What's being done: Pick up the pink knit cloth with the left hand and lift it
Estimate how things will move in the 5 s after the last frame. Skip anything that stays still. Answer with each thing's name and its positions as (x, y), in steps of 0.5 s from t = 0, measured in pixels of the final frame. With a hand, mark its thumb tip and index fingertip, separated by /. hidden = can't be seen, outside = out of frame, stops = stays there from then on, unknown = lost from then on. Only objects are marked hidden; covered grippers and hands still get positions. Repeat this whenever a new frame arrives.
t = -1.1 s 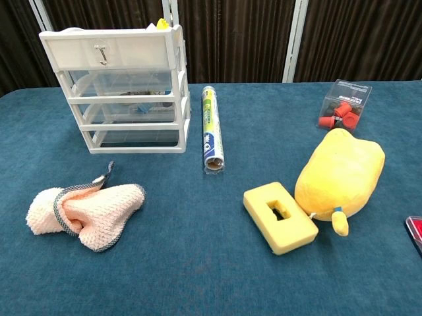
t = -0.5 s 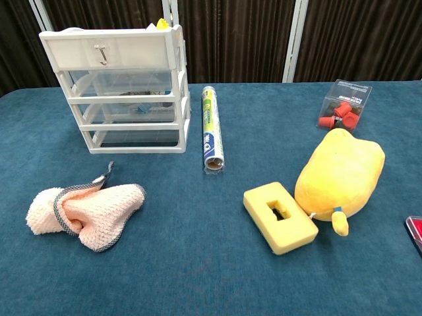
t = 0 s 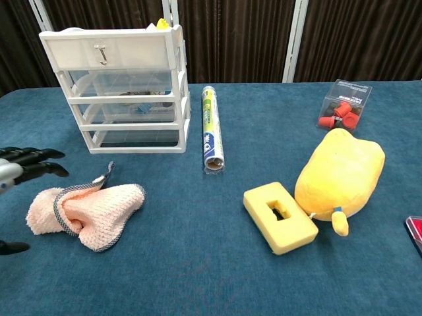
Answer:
pink knit cloth: (87, 212) (87, 213) (83, 189) (75, 137) (65, 137) (69, 122) (74, 119) (77, 119) (80, 122) (84, 127) (90, 136)
left robot hand: (29, 247)/(68, 174) (60, 229)/(76, 190) (66, 187)/(67, 169) (55, 138)/(53, 120) (47, 137)/(46, 120) (54, 122)/(52, 105) (61, 119)/(59, 102) (64, 119)/(63, 102) (67, 122)/(67, 105) (71, 126)/(73, 110) (75, 138)/(99, 104)

